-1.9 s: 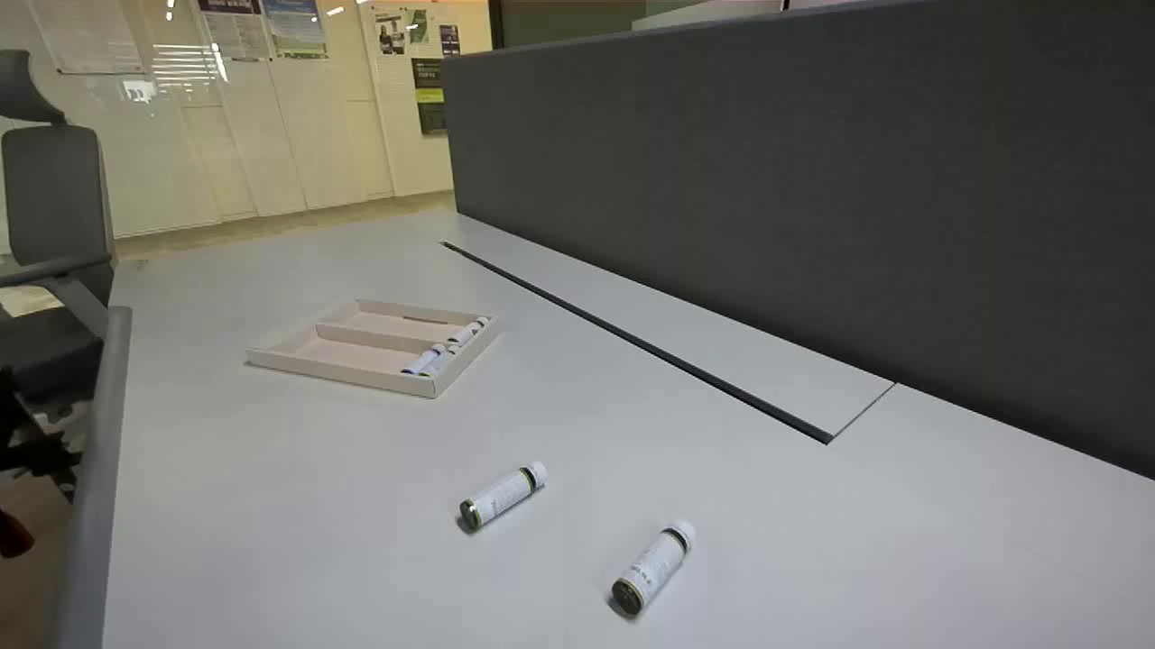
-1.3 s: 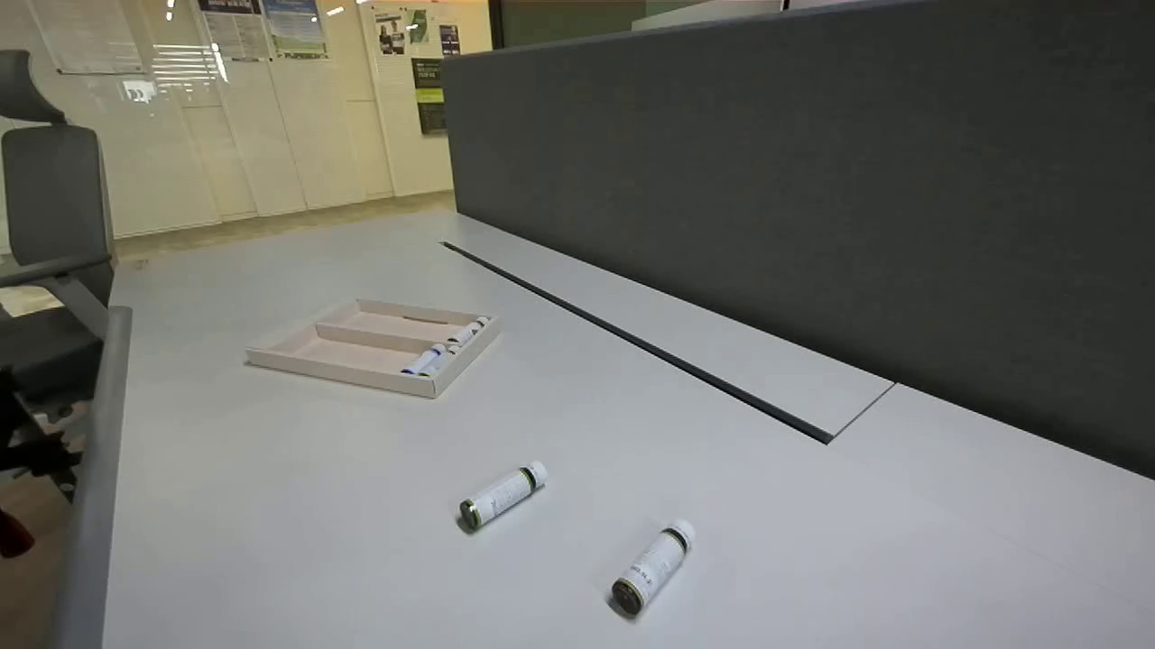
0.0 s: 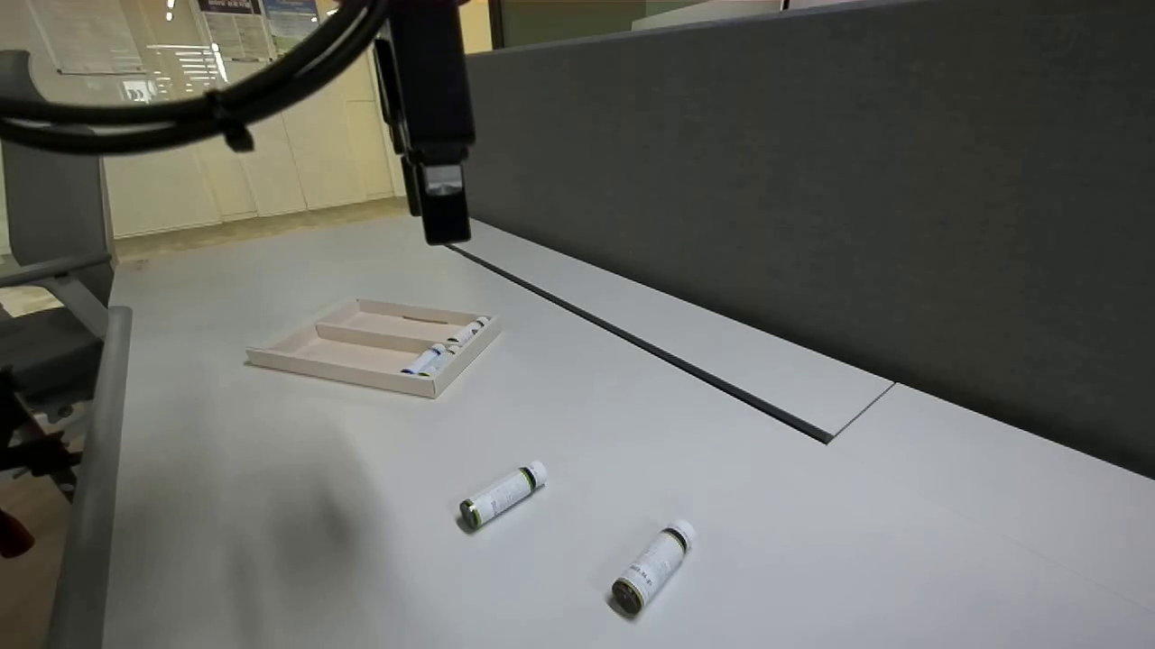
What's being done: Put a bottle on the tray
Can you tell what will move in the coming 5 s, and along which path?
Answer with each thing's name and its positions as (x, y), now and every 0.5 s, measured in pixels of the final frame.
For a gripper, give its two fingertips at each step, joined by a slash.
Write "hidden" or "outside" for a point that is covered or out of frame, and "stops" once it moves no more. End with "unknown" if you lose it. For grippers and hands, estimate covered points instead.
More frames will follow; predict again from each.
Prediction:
white bottle with green base: (502, 496) (502, 496) (502, 496) (502, 496) (502, 496) (501, 496) (494, 478) (479, 404) (463, 330) (446, 284) (445, 281)
gripper: (453, 238)/(430, 215) (454, 241)/(430, 218) (479, 387)/(438, 348) (508, 466)/(463, 422) (522, 492)/(476, 444) (519, 505)/(492, 476) (502, 502)/(490, 486) (519, 412)/(505, 401) (493, 322)/(479, 316) (456, 283)/(443, 280) (458, 283)/(444, 279)

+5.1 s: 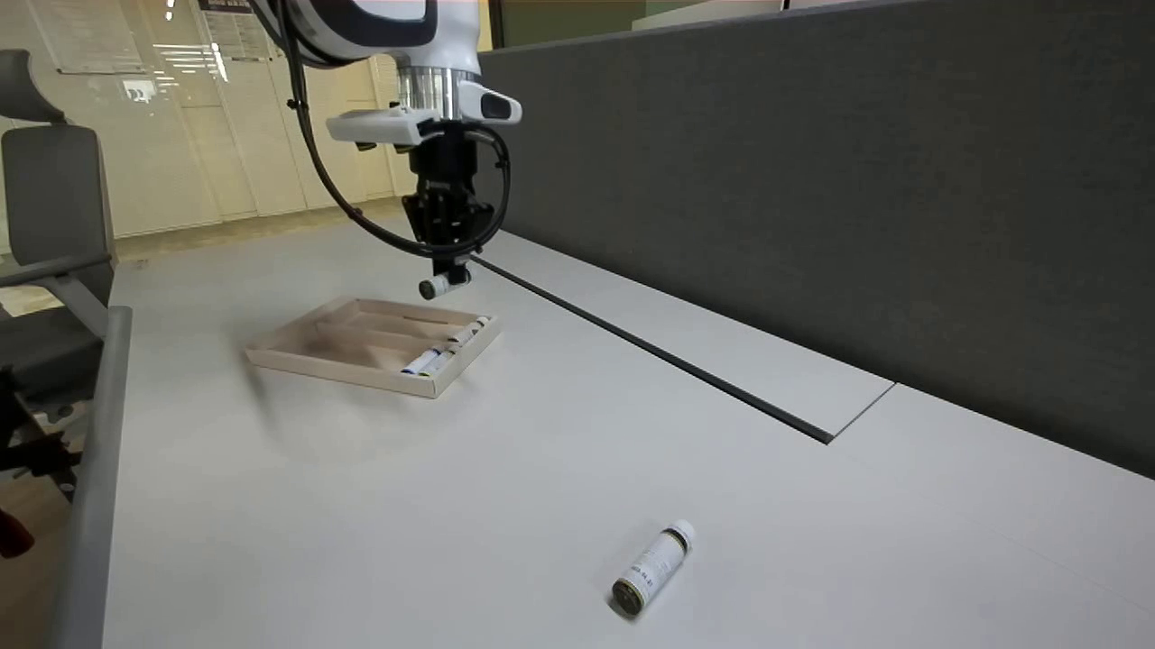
white bottle with green base: (446, 281) (446, 283) (448, 287) (449, 300) (448, 308) (446, 307) (444, 308) (440, 312) (439, 317) stops
gripper: (458, 283)/(444, 279) (459, 284)/(445, 280) (460, 288)/(446, 285) (462, 300)/(449, 298) (461, 308)/(447, 305) (459, 307)/(445, 305) (456, 307)/(442, 305) (453, 311)/(439, 308) (451, 318)/(437, 315) stops

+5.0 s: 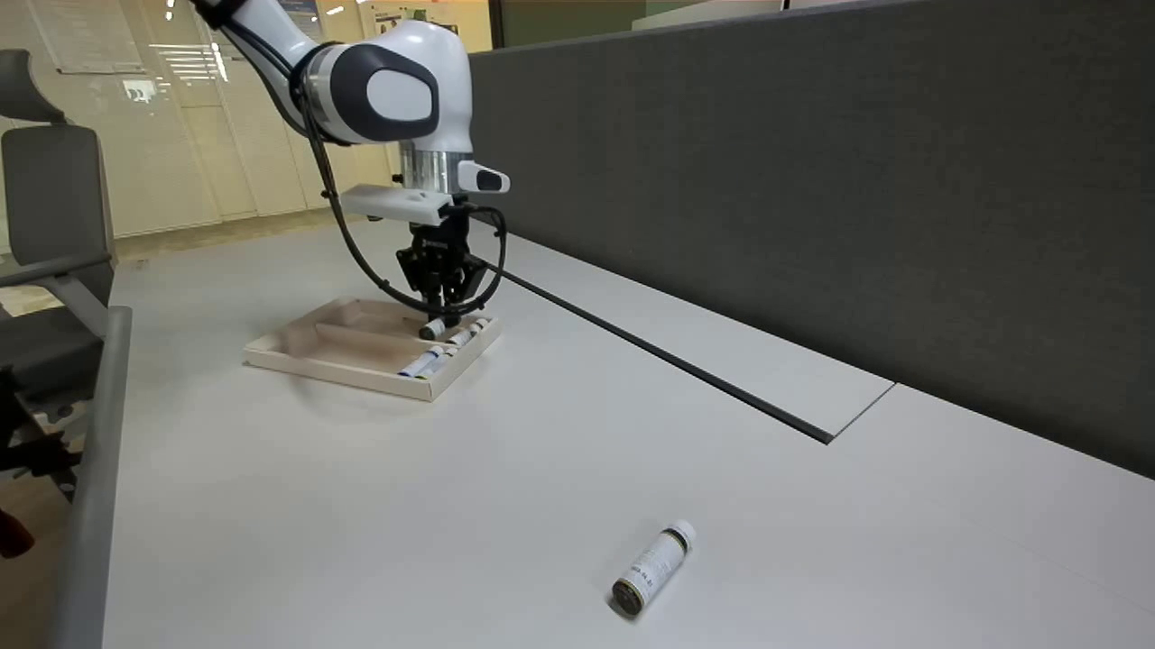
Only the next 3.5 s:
white bottle with green base: (439, 326) (446, 333) (448, 332) (448, 332) (452, 335) (472, 346) (487, 356) (491, 359)
wooden divided tray: (375, 348) (375, 348) (375, 348) (375, 348) (379, 348) (403, 353) (427, 357) (433, 359)
gripper: (452, 326)/(438, 323) (467, 323)/(432, 315) (449, 312)/(438, 309) (430, 326)/(430, 326) (439, 339)/(439, 339) (460, 347)/(459, 346) (479, 354)/(479, 354) (493, 330)/(492, 329)

